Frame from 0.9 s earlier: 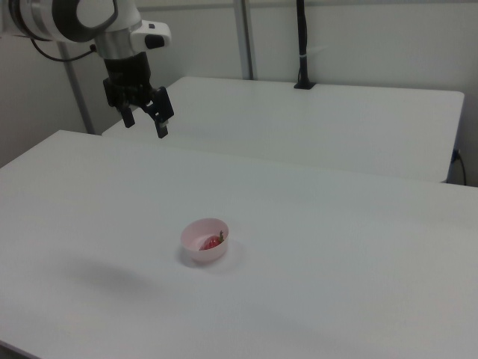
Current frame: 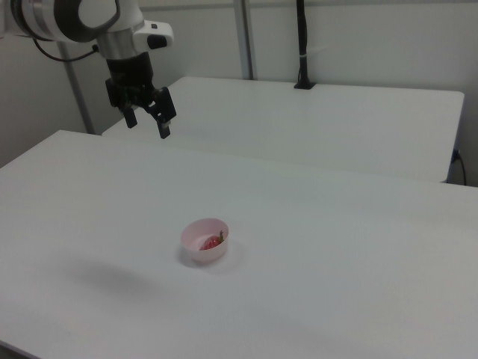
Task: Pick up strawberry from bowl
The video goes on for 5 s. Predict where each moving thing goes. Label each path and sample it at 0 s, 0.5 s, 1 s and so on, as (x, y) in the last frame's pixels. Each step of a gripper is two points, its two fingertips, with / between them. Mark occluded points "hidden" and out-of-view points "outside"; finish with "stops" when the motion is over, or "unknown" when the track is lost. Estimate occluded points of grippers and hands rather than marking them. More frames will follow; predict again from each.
red strawberry: (211, 243) (211, 243) (211, 243) (211, 243) (211, 243) (210, 244) (208, 245) (207, 245) (204, 242) (202, 228) (224, 246)
gripper: (164, 136)/(134, 127) (181, 152)/(145, 148) (229, 197)/(196, 191) (228, 225)/(203, 214) (219, 237)/(198, 225) (217, 243)/(199, 231) (216, 252)/(198, 242) (213, 254)/(199, 247) (213, 249)/(202, 243) (209, 234)/(199, 229) (219, 231)/(206, 226)

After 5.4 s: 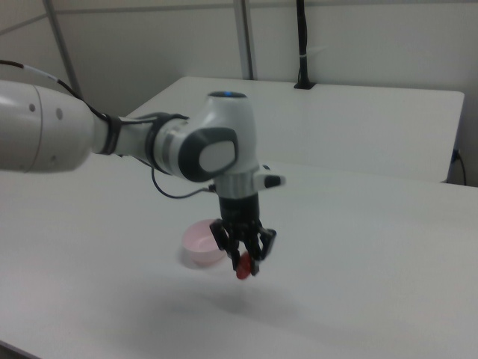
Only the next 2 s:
red strawberry: (244, 264) (257, 282) (270, 300) (277, 310) (277, 310)
gripper: (254, 272)/(238, 268) (280, 314)/(262, 310) (289, 316)/(258, 308) (284, 274)/(248, 266) (229, 207)/(200, 200)

